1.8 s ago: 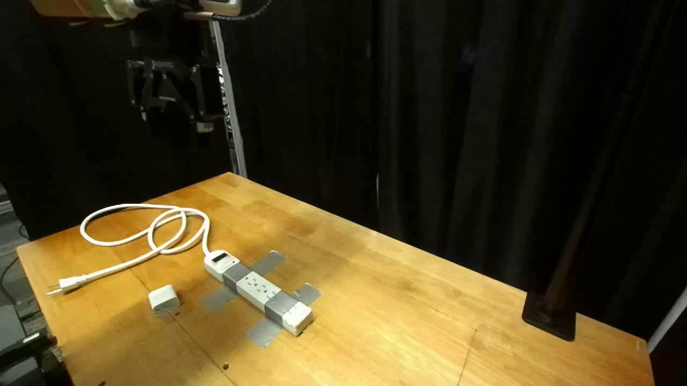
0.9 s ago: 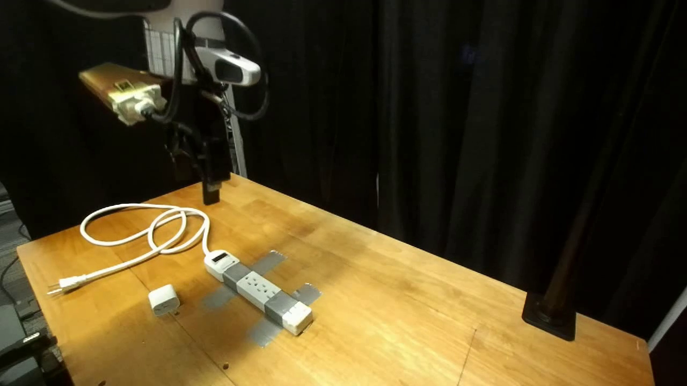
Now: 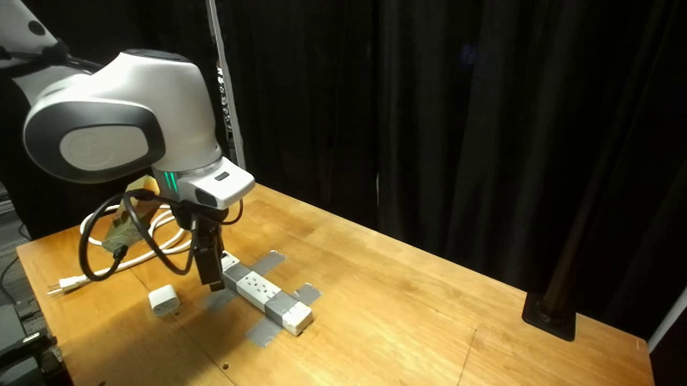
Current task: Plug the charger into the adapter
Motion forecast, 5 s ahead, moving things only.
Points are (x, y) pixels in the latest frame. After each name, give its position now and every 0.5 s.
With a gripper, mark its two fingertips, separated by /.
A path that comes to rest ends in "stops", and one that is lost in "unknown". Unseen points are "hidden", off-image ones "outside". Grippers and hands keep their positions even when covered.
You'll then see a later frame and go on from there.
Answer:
white charger: (164, 300) (164, 300) (164, 300) (164, 300) (164, 300) (164, 302) (170, 305) (184, 310) (200, 309) (217, 305) (227, 304)
gripper: (219, 288)/(217, 253) (229, 326)/(240, 285) (179, 351)/(198, 315) (130, 311)/(141, 280) (125, 323)/(124, 289) (160, 325)/(151, 294) (166, 337)/(153, 308) (181, 341)/(165, 313) (209, 337)/(194, 308) (226, 338)/(213, 308) (243, 340)/(231, 309)

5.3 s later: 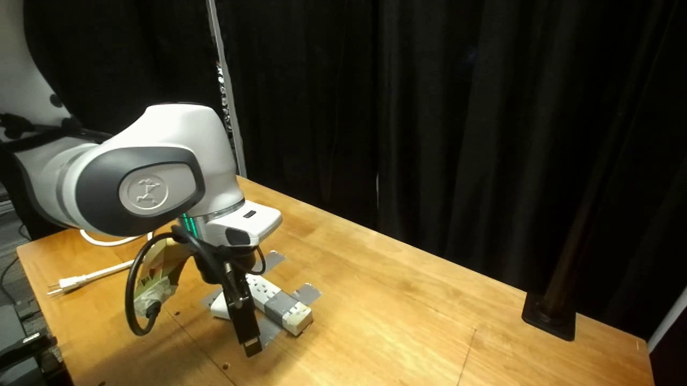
white charger: (227, 306) (227, 306) (227, 304) (232, 306) (246, 317) (259, 327) (273, 338) (289, 349) stops
gripper: (255, 350)/(244, 316) (200, 329)/(203, 289) (198, 335)/(207, 293) (194, 352)/(206, 310) (208, 354)/(221, 311) (220, 378)/(233, 331) outside/(262, 345) outside/(296, 346) (280, 358)/(293, 310) (305, 354)/(323, 304) outside/(307, 338)

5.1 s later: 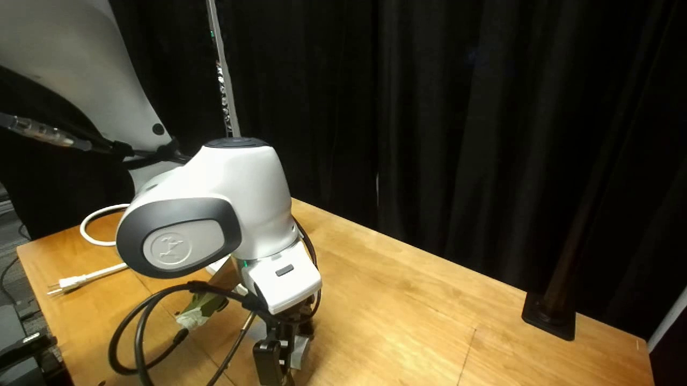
white charger: (292, 352) (292, 350) (292, 350) (292, 350) (292, 350) (286, 357) (276, 366) (264, 373) (255, 377) (254, 383) hidden
gripper: outside/(306, 336) (296, 375)/(311, 326) (308, 363)/(316, 332) (316, 360)/(320, 345) (307, 374)/(315, 332) outside/(308, 349) outside/(299, 380) outside/(279, 374) outside/(260, 372) outside/(251, 385) outside

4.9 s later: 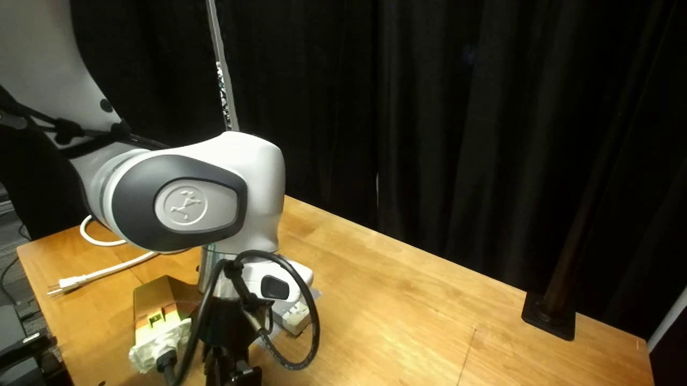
gripper: outside outside outside/(200, 349) (238, 345)/(237, 297) (243, 336)/(241, 290) (252, 347)/(262, 294) (262, 353)/(291, 300) (219, 384)/(267, 337) outside/(261, 352) outside/(277, 344) outside/(276, 351)

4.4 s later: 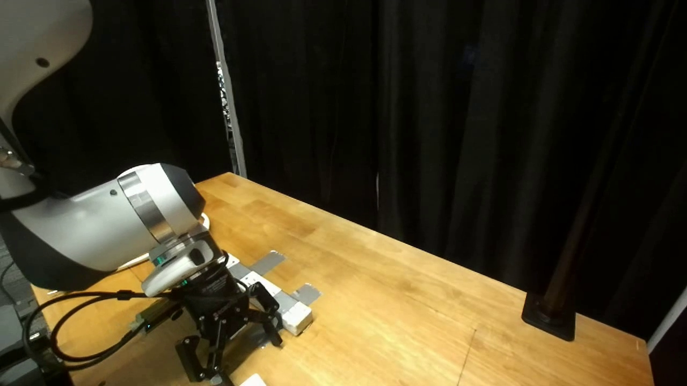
white charger: (253, 385) (252, 385) (251, 385) (250, 385) (250, 385) (250, 385) (252, 384) (254, 384) (244, 367) (225, 335) (198, 295)
gripper: outside/(277, 344) outside/(277, 350) outside/(276, 353) outside/(271, 361) outside/(265, 375) outside/(269, 383) outside outside outside/(264, 362) (219, 347)/(238, 326) (186, 307)/(203, 290)

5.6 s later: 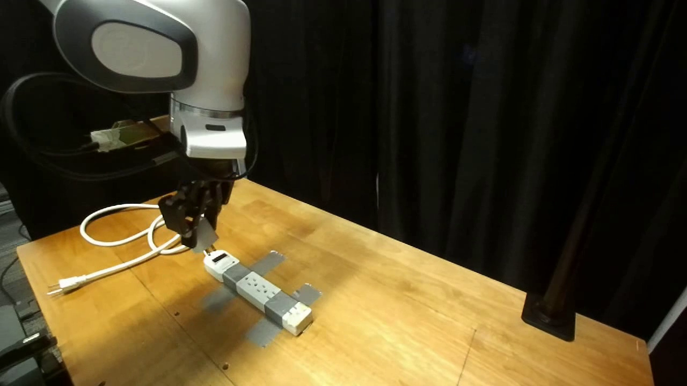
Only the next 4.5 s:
white charger: (203, 235) (199, 242) (219, 244) (235, 257) (249, 268) (250, 269) (252, 270) stops
gripper: (190, 246)/(208, 232) (181, 255)/(200, 242) (211, 250)/(227, 238) (234, 267)/(250, 255) (236, 274)/(252, 263) (239, 273)/(255, 262) (241, 273)/(257, 261) (241, 274)/(257, 263) stops

